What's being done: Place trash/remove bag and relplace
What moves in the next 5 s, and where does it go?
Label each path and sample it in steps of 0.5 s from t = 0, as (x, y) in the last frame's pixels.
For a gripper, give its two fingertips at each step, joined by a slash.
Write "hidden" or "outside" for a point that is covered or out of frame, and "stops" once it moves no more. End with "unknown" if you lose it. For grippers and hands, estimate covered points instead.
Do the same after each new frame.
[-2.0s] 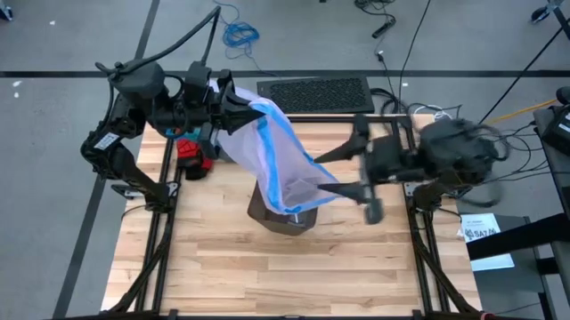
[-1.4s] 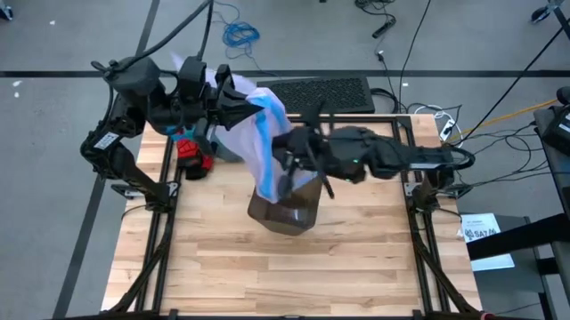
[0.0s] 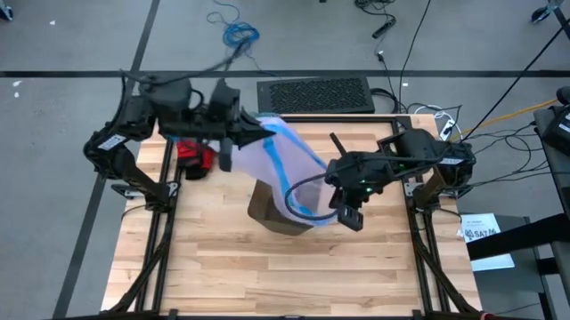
pale purple trash bag with blue rim: (277, 167) (273, 164) (260, 162) (244, 161) (259, 168) (281, 176) (281, 181) (283, 185) (284, 186) (288, 189) (289, 192)
robot's left gripper: (274, 129)/(274, 129) (284, 129)/(284, 129) (286, 125)/(286, 125) (267, 113)/(267, 113) (260, 114)/(260, 114) (267, 141)/(267, 141) (274, 153)/(274, 153) (275, 156)/(275, 156) (271, 152)/(271, 152) (288, 157)/(288, 157) (280, 166)/(280, 166)
robot's right gripper: (330, 208)/(330, 208) (295, 166)/(295, 166) (244, 160)/(244, 160) (266, 198)/(266, 198) (324, 194)/(324, 194) (337, 202)/(337, 202) (331, 179)/(331, 179) (279, 134)/(279, 134) (294, 177)/(294, 177) (300, 164)/(300, 164) (303, 150)/(303, 150)

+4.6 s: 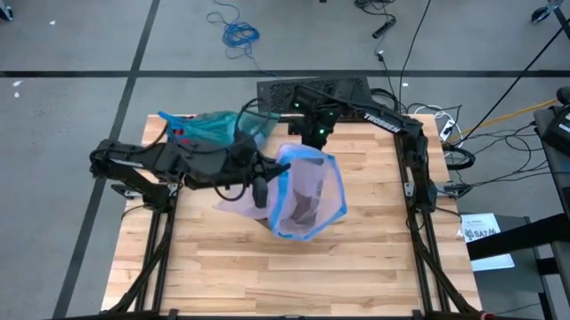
pale purple trash bag with blue rim: (289, 190) (289, 192) (289, 195) (290, 193) (290, 190) (290, 186) (290, 186) (290, 187) (289, 188) (296, 186) (301, 187)
small dark trash bin: (285, 198) (285, 198) (286, 197) (287, 195) (289, 192) (290, 189) stops
robot's left gripper: (290, 163)/(290, 163) (276, 167)/(276, 167) (271, 167)/(271, 167) (269, 168)/(269, 168) (269, 167)/(269, 167) (271, 160)/(271, 160) (272, 160)/(272, 160) (266, 150)/(268, 157) (246, 154)/(249, 162) (242, 188)/(242, 188) (279, 185)/(279, 185)
robot's right gripper: (301, 160)/(301, 160) (302, 150)/(302, 150) (273, 181)/(273, 181) (296, 164)/(296, 164) (308, 119)/(309, 113) (313, 160)/(313, 139) (295, 158)/(296, 153) (296, 153)/(296, 153) (300, 153)/(300, 153) (309, 141)/(309, 141) (309, 142)/(309, 142)

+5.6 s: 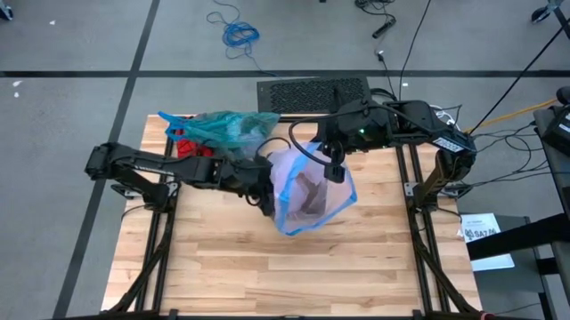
pale purple trash bag with blue rim: (307, 188) (309, 184) (310, 183) (307, 182) (303, 180) (302, 185) (307, 190) (311, 192) (288, 193) (295, 204) (298, 217)
small dark trash bin: (296, 189) (296, 189) (296, 189) (296, 189) (296, 189) (296, 189) (297, 190) (297, 193) (301, 228) (305, 237) (308, 242)
robot's left gripper: (284, 191)/(284, 191) (294, 182)/(295, 184) (294, 178)/(294, 180) (289, 170)/(289, 178) (284, 178)/(285, 184) (271, 168)/(271, 175) (285, 183)/(286, 187) (295, 186)/(295, 186) (296, 194)/(296, 196) (303, 187)/(303, 187) (289, 176)/(289, 176)
robot's right gripper: (308, 146)/(308, 146) (308, 146)/(308, 146) (309, 147)/(309, 147) (309, 148)/(309, 148) (309, 149)/(309, 149) (309, 149)/(309, 149) (309, 150)/(309, 150) (309, 151)/(309, 151) (309, 151)/(309, 151) (309, 152)/(309, 152) (307, 163)/(307, 163)

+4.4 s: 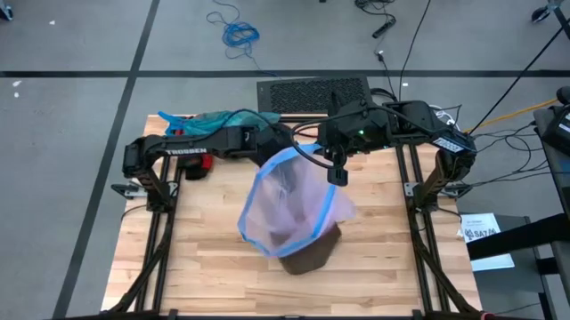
pale purple trash bag with blue rim: (294, 201) (298, 214) (301, 228) (303, 234) (304, 237) (304, 241) (300, 244) (294, 247) (288, 249) stops
small dark trash bin: (305, 236) (308, 241) (311, 246) stops
robot's left gripper: (302, 188)/(302, 188) (294, 183)/(294, 183) (270, 160)/(270, 162) (274, 186)/(270, 198) (282, 195)/(278, 207) (279, 202)/(279, 202) (277, 212)/(277, 212) (269, 218)/(269, 218) stops
robot's right gripper: (309, 151)/(309, 151) (307, 160)/(307, 160) (308, 174)/(308, 174) (303, 183)/(303, 183) (296, 188)/(296, 188) (305, 202)/(305, 200) (356, 215)/(354, 204) (343, 257)/(343, 257) (315, 250)/(315, 250) (317, 250)/(317, 250) (324, 247)/(324, 245)

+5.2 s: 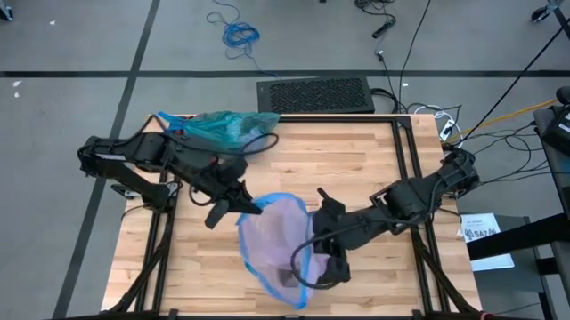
pale purple trash bag with blue rim: (282, 249) (282, 252) (281, 253) (280, 254) (279, 255) (277, 255) (273, 249) (269, 244) (268, 243) (272, 241) (278, 239)
small dark trash bin: (312, 248) (312, 248) (311, 250) (311, 252) (312, 255) (311, 256) (310, 247) (302, 241) stops
robot's left gripper: (262, 214)/(262, 214) (257, 209)/(257, 209) (259, 211)/(259, 211) (257, 214)/(257, 214) (252, 212)/(252, 212) (250, 211)/(250, 211) (242, 209)/(242, 209) (240, 207)/(240, 207) (237, 205)/(237, 205) (239, 202)/(239, 202) (243, 202)/(243, 202)
robot's right gripper: (308, 251)/(308, 250) (302, 255)/(302, 255) (300, 259)/(300, 259) (304, 238)/(304, 238) (304, 250)/(304, 250) (306, 261)/(306, 261) (296, 254)/(296, 254) (298, 255)/(298, 255) (296, 247)/(296, 247) (312, 240)/(312, 237) (275, 236)/(283, 225)

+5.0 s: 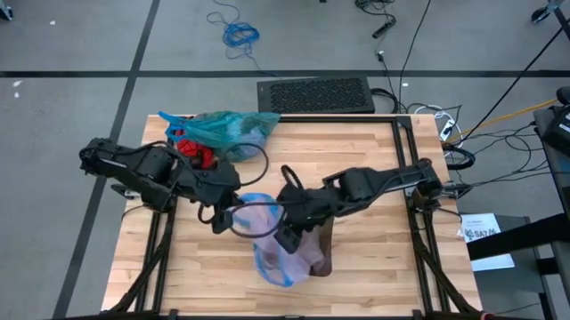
pale purple trash bag with blue rim: (278, 239) (279, 240) (281, 240) (289, 240) (292, 241) (290, 240) (291, 239) (292, 236) (291, 234) stops
robot's left gripper: (243, 202)/(243, 202) (243, 203)/(243, 203) (258, 210)/(258, 210) (269, 208)/(269, 208) (289, 207)/(289, 207) (295, 204)/(295, 204) (301, 206)/(300, 211) (308, 201)/(305, 209) (309, 197)/(306, 204) (299, 179)/(298, 188) (288, 177)/(286, 186)
robot's right gripper: (275, 236)/(283, 225) (271, 241)/(280, 235) (314, 239)/(314, 239) (327, 251)/(327, 251) (333, 257)/(333, 257) (333, 257)/(333, 257) stops

